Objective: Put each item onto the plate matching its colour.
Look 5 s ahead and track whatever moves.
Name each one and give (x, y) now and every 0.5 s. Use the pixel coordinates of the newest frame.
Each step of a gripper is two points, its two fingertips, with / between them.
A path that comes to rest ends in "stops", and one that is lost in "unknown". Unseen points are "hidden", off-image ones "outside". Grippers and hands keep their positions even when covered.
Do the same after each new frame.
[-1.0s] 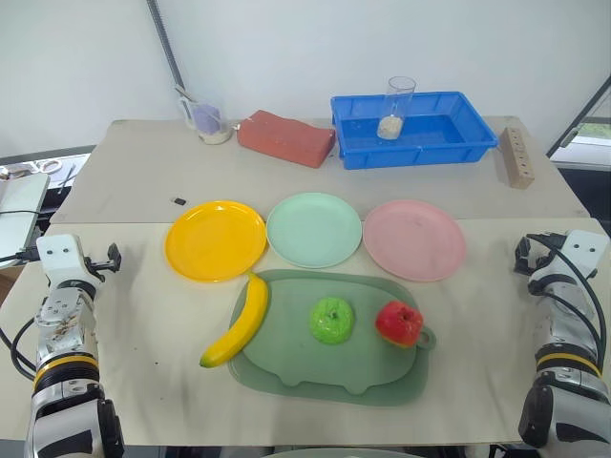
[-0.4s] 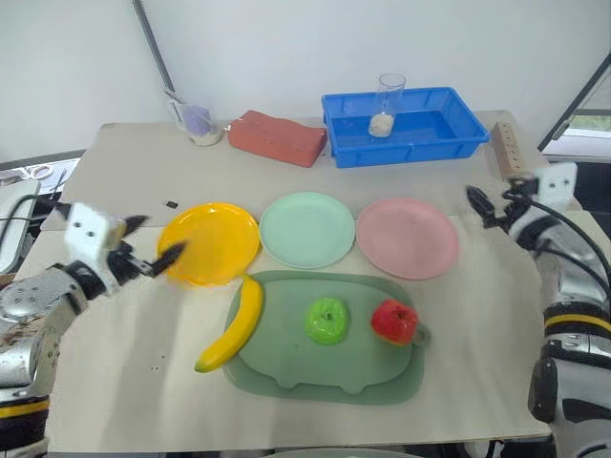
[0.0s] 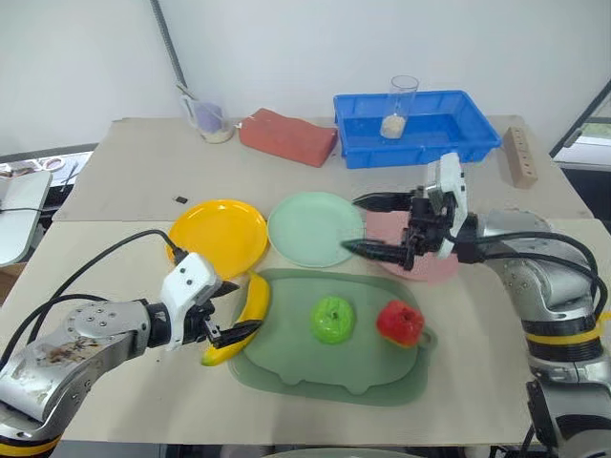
yellow banana: (243, 324) (256, 314) (236, 265) (204, 208) (218, 230) (218, 235) stops
green apple: (332, 320) (333, 320) (332, 320) (333, 320) (337, 320) (338, 320) (340, 314) (372, 322) (372, 331) (372, 329) (357, 290)
red and yellow apple: (400, 323) (401, 324) (401, 324) (402, 325) (407, 327) (406, 327) (406, 326) (420, 330) (435, 336) (420, 338) (418, 337)
left gripper: (239, 286)/(264, 323) (247, 308)/(263, 327) (226, 267)/(242, 281) (193, 203)/(213, 219) (202, 200)/(226, 228) (292, 266)/(291, 315) (331, 287)/(324, 335) (342, 303)/(340, 317) (314, 286)/(313, 293) (294, 292)/(285, 352) (279, 266)/(283, 317)
right gripper: (351, 201)/(340, 244) (316, 224)/(314, 280) (308, 210)/(301, 263) (315, 187)/(298, 233) (337, 197)/(319, 240) (369, 237)/(360, 288) (378, 263)/(369, 317) (379, 265)/(369, 321) (394, 275)/(383, 323) (381, 308)/(375, 358) (366, 271)/(357, 311)

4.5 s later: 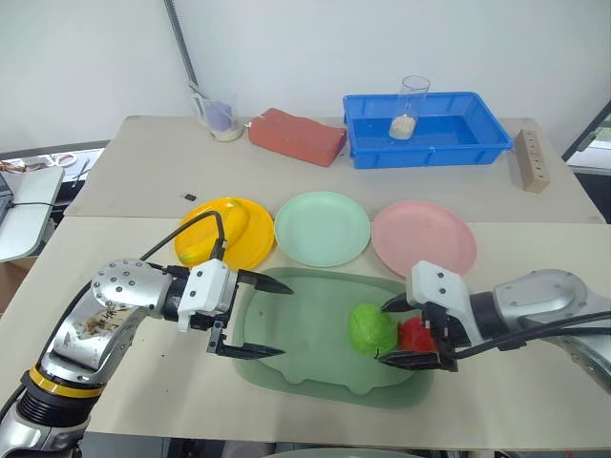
green apple: (372, 329) (357, 290) (342, 252) (327, 220) (321, 223) (318, 226) (319, 233) (320, 240) stops
red and yellow apple: (420, 338) (418, 337) (417, 336) (415, 335) (414, 335) (413, 335) (422, 291) (430, 247) (431, 237) (430, 240) (429, 241)
left gripper: (294, 292)/(285, 352) (279, 266)/(283, 317) (263, 241)/(280, 282) (247, 219)/(274, 252) (284, 262)/(292, 312) (317, 297)/(308, 361) (314, 265)/(315, 321) (311, 232)/(322, 281) (256, 223)/(285, 258) (111, 227)/(171, 236) (21, 238)/(98, 230)
right gripper: (381, 308)/(375, 358) (366, 271)/(357, 311) (350, 233)/(338, 265) (334, 205)/(320, 227) (381, 252)/(377, 289) (417, 296)/(419, 345) (426, 262)/(419, 300) (436, 227)/(419, 254) (469, 222)/(441, 239) (546, 225)/(500, 234) (595, 230)/(538, 235)

